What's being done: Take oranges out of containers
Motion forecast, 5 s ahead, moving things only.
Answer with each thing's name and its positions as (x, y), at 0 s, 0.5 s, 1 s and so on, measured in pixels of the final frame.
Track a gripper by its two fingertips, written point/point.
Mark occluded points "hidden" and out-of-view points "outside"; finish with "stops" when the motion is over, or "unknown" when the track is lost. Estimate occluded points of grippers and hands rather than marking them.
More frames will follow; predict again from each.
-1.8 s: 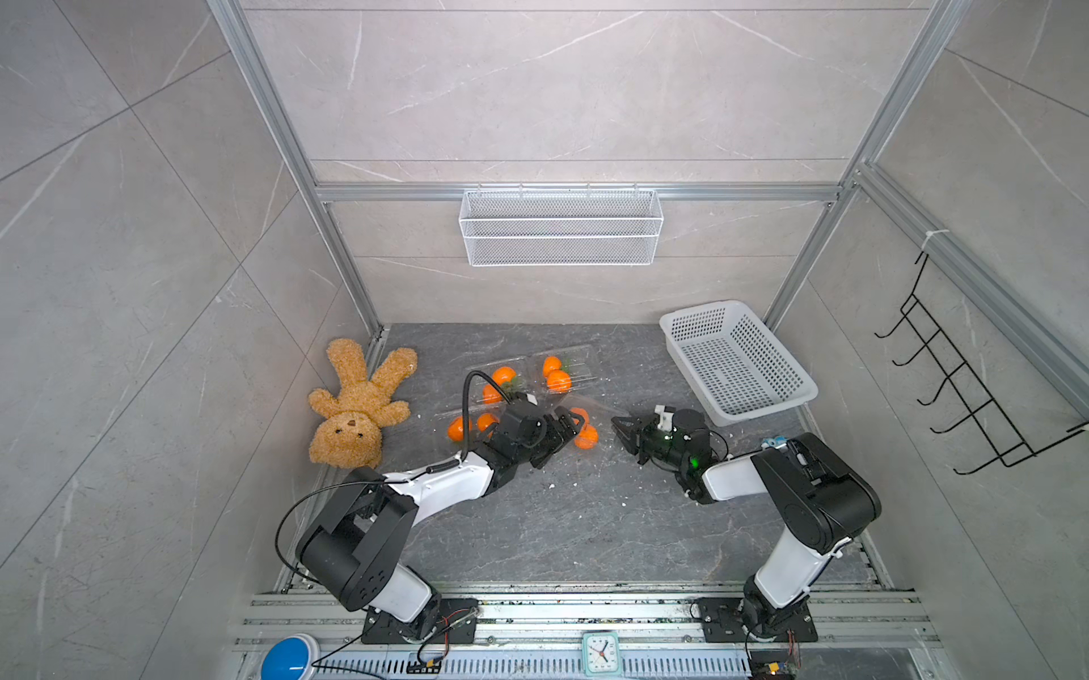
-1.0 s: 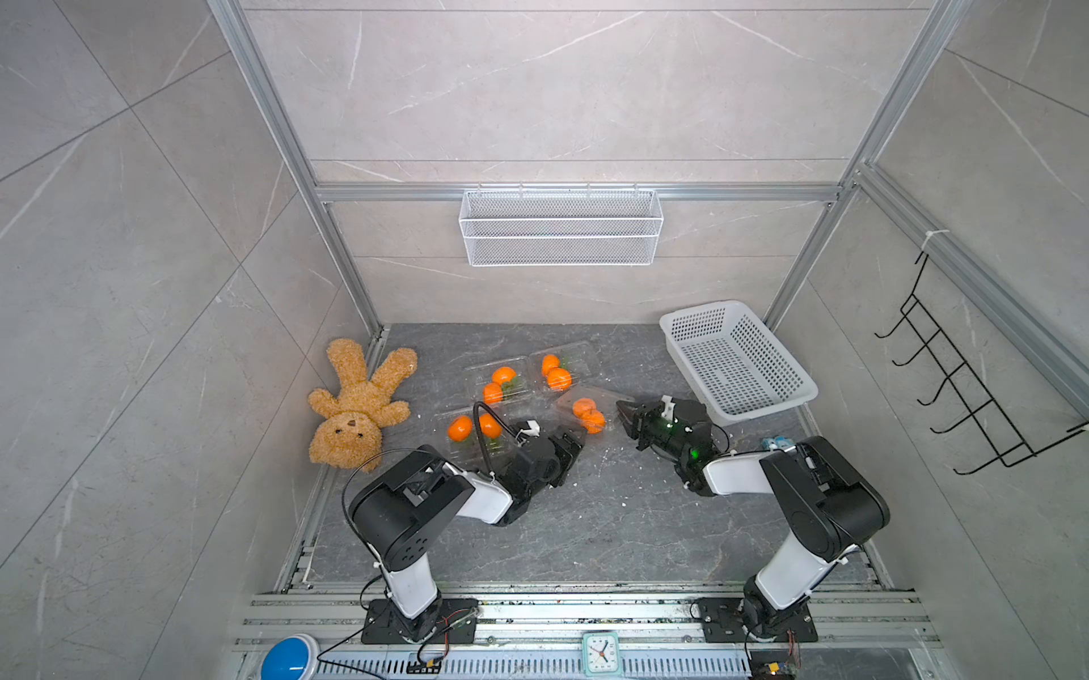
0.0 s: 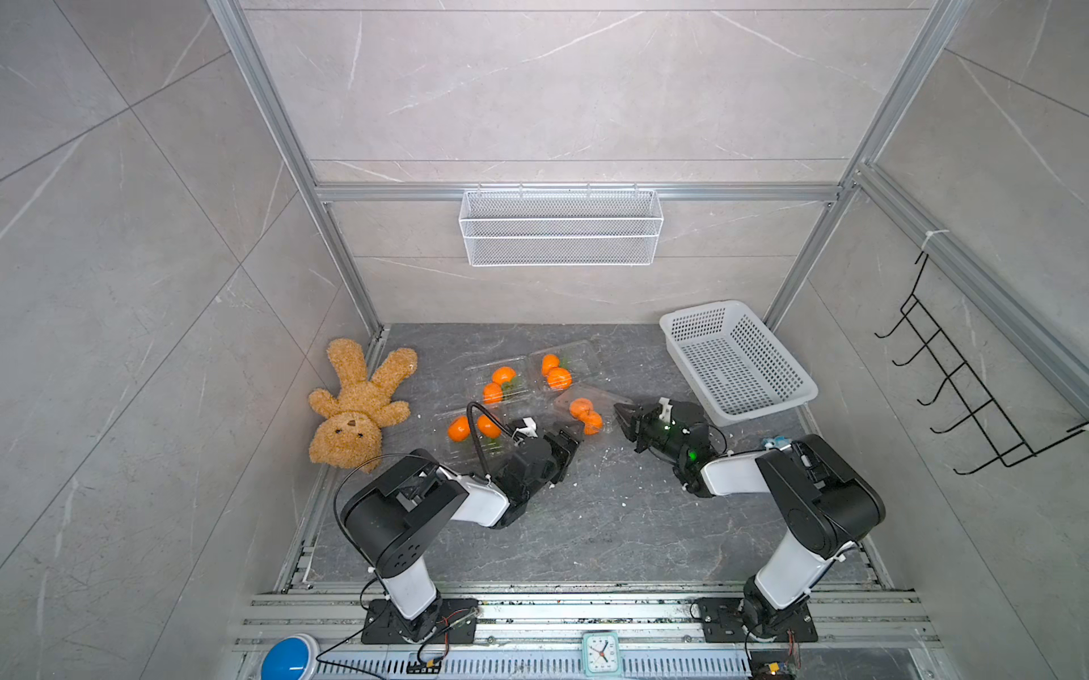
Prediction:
robot's right gripper: (616, 405)/(615, 412) (614, 405)/(613, 412) (613, 406)/(612, 413) (608, 402)/(607, 413) (605, 400)/(603, 412) (601, 401)/(599, 415) (594, 399)/(591, 414) (592, 400)/(589, 415) (583, 404)/(580, 420) (592, 413)/(593, 433) (610, 435)/(627, 454)

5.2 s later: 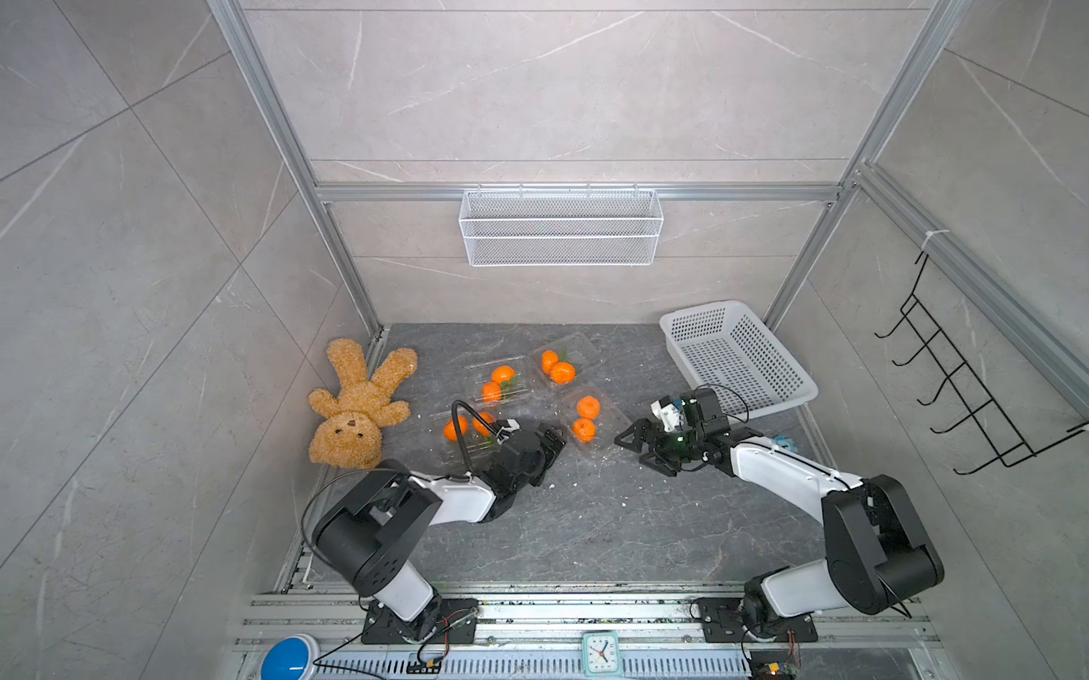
orange: (587, 406) (587, 406) (590, 406) (604, 418) (611, 424) (608, 424) (608, 421) (618, 426) stops
robot's left gripper: (547, 455)/(564, 427) (536, 395)/(566, 373) (560, 400)/(594, 389) (569, 423)/(604, 411) (558, 436)/(594, 421) (551, 393)/(587, 381) (567, 405)/(600, 394) (585, 439)/(617, 424) (552, 437)/(590, 422) (561, 409)/(597, 397) (572, 408)/(604, 394)
robot's right gripper: (616, 441)/(639, 460) (612, 439)/(636, 459) (607, 427)/(628, 441) (611, 414)/(636, 423) (610, 411)/(643, 419) (612, 408)/(643, 417) (607, 400)/(634, 406) (602, 396)/(634, 398) (626, 395)/(659, 405) (624, 432)/(646, 456) (611, 419)/(623, 442)

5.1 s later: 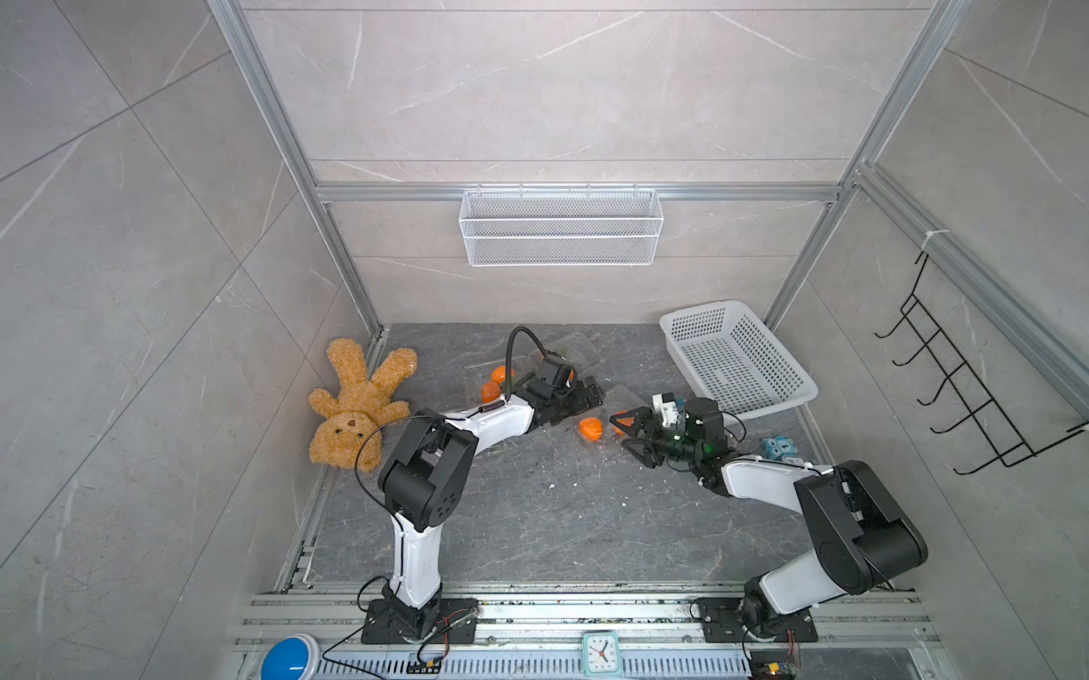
orange: (623, 420) (618, 413) (616, 413) (616, 413) (616, 413) (617, 412) (621, 410) (627, 414) (623, 414) (611, 406) (609, 403)
robot's left gripper: (573, 409)/(605, 394) (571, 416)/(602, 401) (572, 415)/(603, 399) (572, 416)/(603, 400) (572, 416)/(603, 400) (576, 415)/(606, 398) (582, 415)/(611, 397) (584, 420)/(611, 400) (571, 434)/(597, 413) (556, 438)/(577, 414) (564, 440)/(579, 415)
robot's right gripper: (611, 419)/(622, 443) (613, 426)/(627, 449) (613, 425)/(626, 448) (622, 419)/(634, 443) (621, 420)/(631, 443) (621, 418)/(629, 442) (620, 415)/(626, 439) (616, 415)/(619, 436) (619, 418)/(620, 429) (617, 407)/(617, 416) (619, 403)/(618, 410)

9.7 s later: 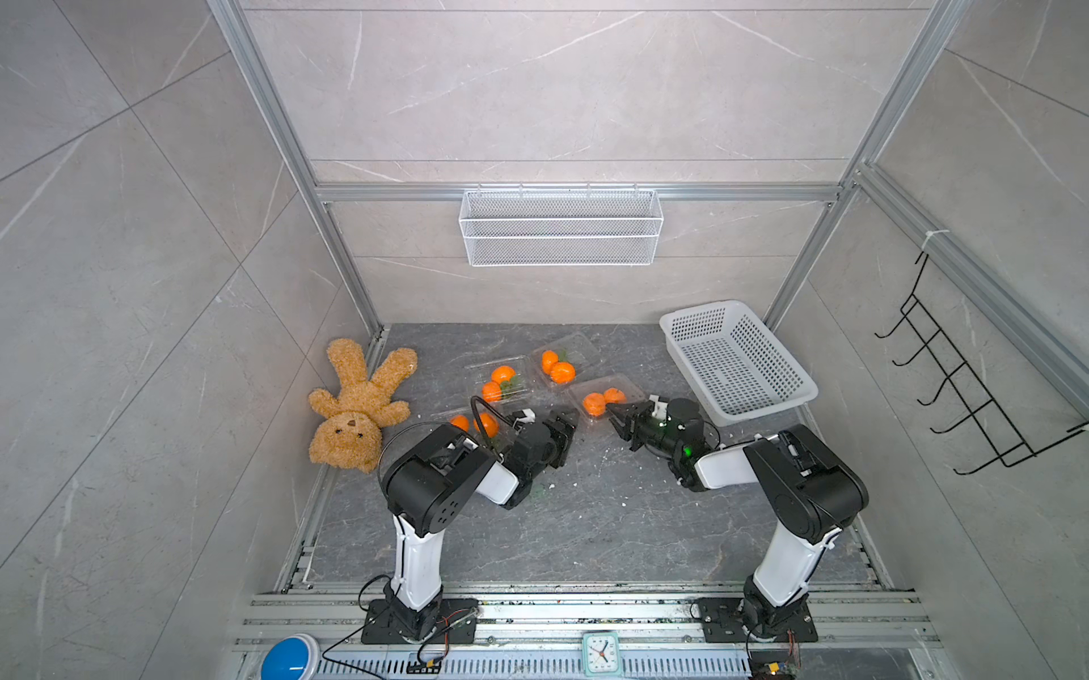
orange: (614, 398) (609, 394) (611, 399) (613, 403) (623, 413) (623, 413) (609, 430) (609, 430) (609, 430) (646, 388) (682, 349)
orange: (594, 405) (589, 406) (592, 416) (590, 423) (594, 432) (594, 432) (584, 437) stops
clear plastic clamshell container: (604, 399) (599, 393) (601, 401) (599, 410) (606, 422) (606, 422) (597, 433) stops
robot's left gripper: (571, 437)/(580, 412) (580, 439)/(589, 414) (577, 446)/(587, 420) (552, 438)/(563, 408) (540, 420)/(558, 389) (552, 408)/(573, 379) (554, 397)/(578, 370) (542, 399)/(572, 378) (541, 416)/(573, 397) (564, 422)/(602, 413) (607, 366)/(650, 372)
robot's right gripper: (606, 405)/(606, 413) (588, 401)/(587, 411) (580, 399)/(579, 411) (584, 361)/(588, 386) (609, 357)/(636, 372) (613, 394)/(639, 400) (618, 416)/(641, 423) (605, 411)/(625, 411) (607, 421)/(617, 420) (616, 418)/(618, 418) (694, 337)/(696, 337)

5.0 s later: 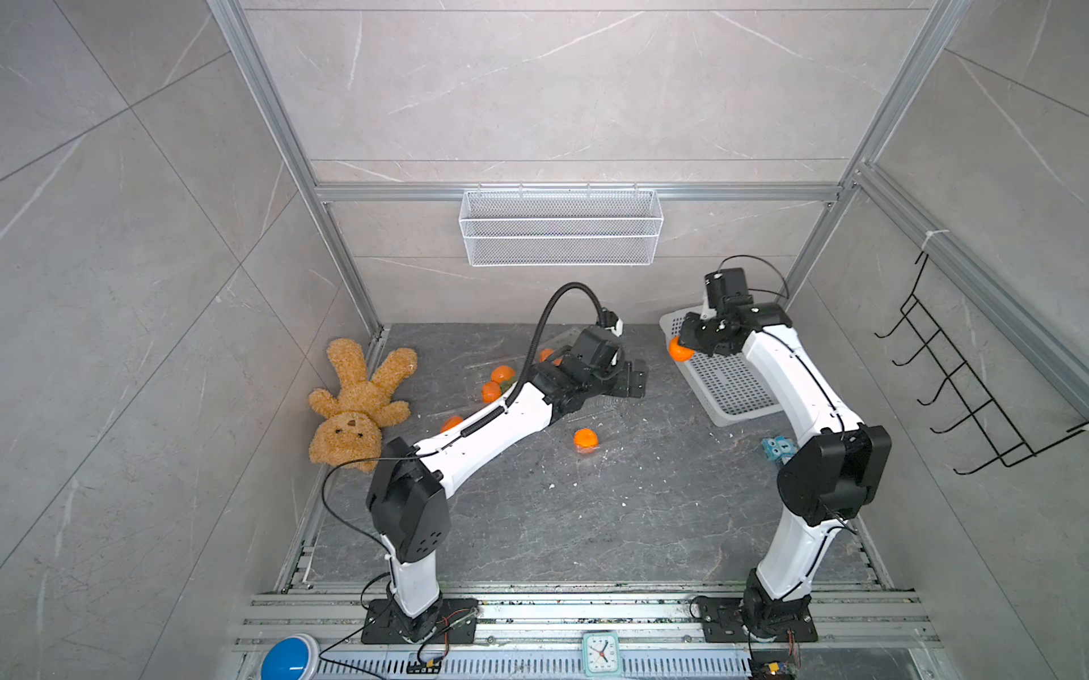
orange: (681, 348) (701, 355) (699, 369) (699, 371) hidden (699, 371) stops
orange: (585, 440) (585, 440) (585, 440) (585, 440) (585, 440) (585, 442) (591, 445) (597, 440) (616, 411) (673, 338) (717, 352)
robot's left gripper: (603, 369)/(647, 374) (645, 352)/(686, 374) (647, 353)/(684, 379) (609, 375)/(649, 391) (545, 408)/(585, 401) (535, 441)/(570, 424) (539, 443)/(572, 425) (543, 436)/(577, 418) (548, 425)/(581, 408) (585, 362)/(621, 349) (640, 359)/(678, 351)
robot's right gripper: (687, 340)/(689, 341) (710, 347)/(712, 348) (701, 359)/(709, 363) (689, 334)/(723, 351) (611, 382)/(646, 387) (579, 436)/(607, 434) (578, 443)/(603, 440) (589, 441)/(611, 436) (588, 416)/(609, 413) (664, 328)/(684, 336) (712, 341)/(729, 354)

